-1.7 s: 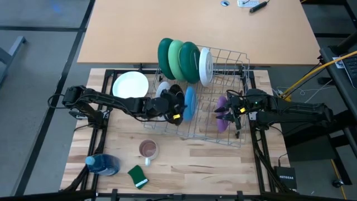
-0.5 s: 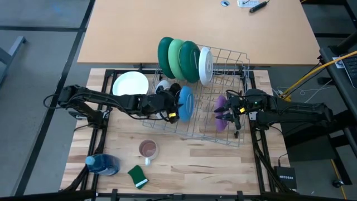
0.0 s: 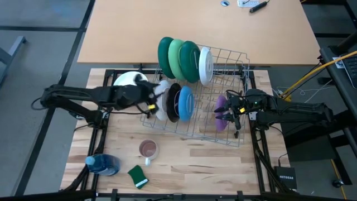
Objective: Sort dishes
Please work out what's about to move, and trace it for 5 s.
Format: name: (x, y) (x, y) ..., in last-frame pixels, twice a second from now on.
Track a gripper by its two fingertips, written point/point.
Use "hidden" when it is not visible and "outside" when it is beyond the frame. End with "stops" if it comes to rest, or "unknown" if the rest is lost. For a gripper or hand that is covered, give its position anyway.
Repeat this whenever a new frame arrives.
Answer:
robot's left gripper: (162, 85)/(166, 92) (127, 86)/(132, 90) (127, 97)/(131, 102) (129, 102)/(133, 107) (129, 100)/(133, 105) (129, 99)/(133, 104) (132, 98)/(137, 103) (134, 97)/(138, 101) (137, 96)/(142, 100) (135, 99)/(139, 103) (133, 98)/(137, 103)

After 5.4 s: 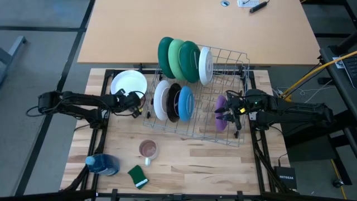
large white plate: (129, 85) (130, 86) (130, 86) (131, 84) (133, 82) (134, 80) (136, 74) (136, 66) (137, 64) (141, 74) (137, 91)
robot's left gripper: (134, 101)/(135, 103) (137, 101)/(137, 101) (139, 97)/(139, 97) (136, 93)/(136, 93) (134, 89)/(134, 89) (133, 83)/(133, 83) (132, 77)/(132, 77) (129, 69)/(129, 69) (126, 68)/(126, 68) (135, 73)/(135, 73) (140, 86)/(140, 86)
robot's right gripper: (216, 118)/(214, 113) (216, 118)/(214, 113) (216, 118)/(214, 113) (215, 118)/(214, 113) (215, 117)/(214, 112) (214, 111)/(212, 105) (207, 108)/(206, 102) (198, 107)/(197, 101) (196, 94)/(197, 89) (189, 95)/(190, 89) (188, 96)/(189, 91)

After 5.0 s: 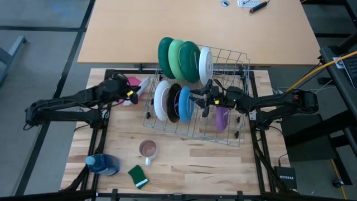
large white plate: (137, 91) (133, 91) (130, 91) (126, 90) (124, 89) (124, 89) (125, 88) (126, 88) (129, 90) (132, 92) (133, 92)
robot's left gripper: (140, 86)/(140, 86) (139, 90)/(139, 90) (137, 95)/(137, 95) (137, 101)/(137, 101) (135, 103)/(136, 104) (131, 102)/(134, 106) (131, 102)/(134, 107) (133, 103)/(133, 104) (136, 105)/(136, 105) (135, 104)/(135, 104) (134, 100)/(134, 100)
robot's right gripper: (188, 96)/(189, 91) (188, 97)/(189, 91) (188, 99)/(189, 94) (188, 103)/(188, 98) (188, 104)/(189, 98) (188, 104)/(189, 98) (188, 105)/(189, 100) (188, 105)/(189, 100) (188, 105)/(189, 100) (188, 108)/(188, 102) (188, 109)/(188, 104)

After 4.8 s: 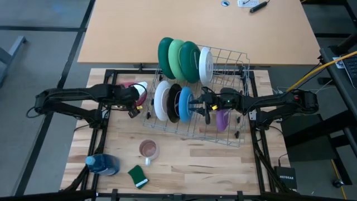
large white plate: (134, 93) (131, 91) (132, 83) (133, 71) (134, 68) (138, 73) (139, 75) (140, 75) (140, 77) (142, 80) (143, 82)
robot's left gripper: (135, 102)/(135, 102) (131, 97)/(131, 97) (129, 90)/(129, 90) (127, 79)/(127, 79) (126, 75)/(126, 75) (132, 78)/(132, 78) (134, 79)/(134, 79) (135, 80)/(135, 80) (135, 81)/(135, 81) (138, 83)/(138, 83) (138, 87)/(138, 87)
robot's right gripper: (188, 109)/(188, 104) (188, 109)/(188, 104) (188, 107)/(188, 102) (188, 105)/(188, 99) (189, 94)/(190, 88) (187, 96)/(188, 90) (187, 96)/(188, 91) (185, 93)/(186, 87) (169, 77)/(170, 69) (155, 67)/(154, 60) (155, 71)/(153, 64)

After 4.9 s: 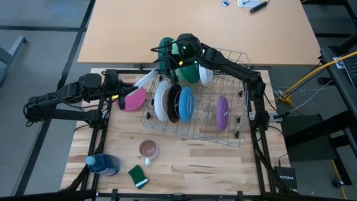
large white plate: (142, 82) (144, 82) (145, 82) (144, 82) (144, 82) (143, 81) (143, 80) (142, 77) (142, 75) (141, 74) (139, 73)
robot's left gripper: (138, 86)/(138, 86) (140, 88)/(140, 88) (143, 89)/(143, 89) (143, 89)/(143, 89) (144, 91)/(144, 91) (144, 92)/(144, 92) (142, 92)/(142, 92) (140, 86)/(141, 90) (138, 78)/(139, 82) (129, 73)/(131, 77) (123, 72)/(126, 76)
robot's right gripper: (155, 70)/(154, 63) (154, 73)/(153, 66) (158, 79)/(156, 72) (156, 84)/(153, 77) (156, 85)/(154, 80) (155, 87)/(154, 85) (154, 86)/(154, 84) stops

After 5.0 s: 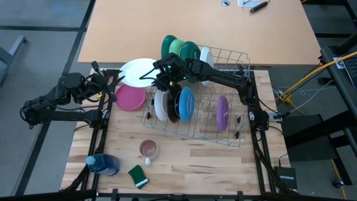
large white plate: (139, 73) (148, 80) (148, 61) (148, 41) (150, 34) (152, 45) (162, 58) (178, 67) (202, 66) (214, 72) (209, 86)
robot's left gripper: (123, 72)/(126, 76) (123, 70)/(125, 75) (123, 70)/(125, 75) (123, 71)/(126, 75) (128, 74)/(130, 77) (138, 80)/(140, 84) (141, 83)/(143, 87) (145, 86)/(147, 89) (153, 83)/(154, 87) (166, 82)/(167, 86) (173, 80)/(173, 83)
robot's right gripper: (152, 84)/(152, 84) (159, 90)/(159, 89) (161, 82)/(161, 82) (158, 59)/(158, 58) (159, 43)/(159, 43) (162, 52)/(162, 51) (174, 58)/(174, 58) (186, 71)/(186, 71) (214, 77)/(214, 76) (237, 79)/(236, 78) (236, 90)/(236, 90)

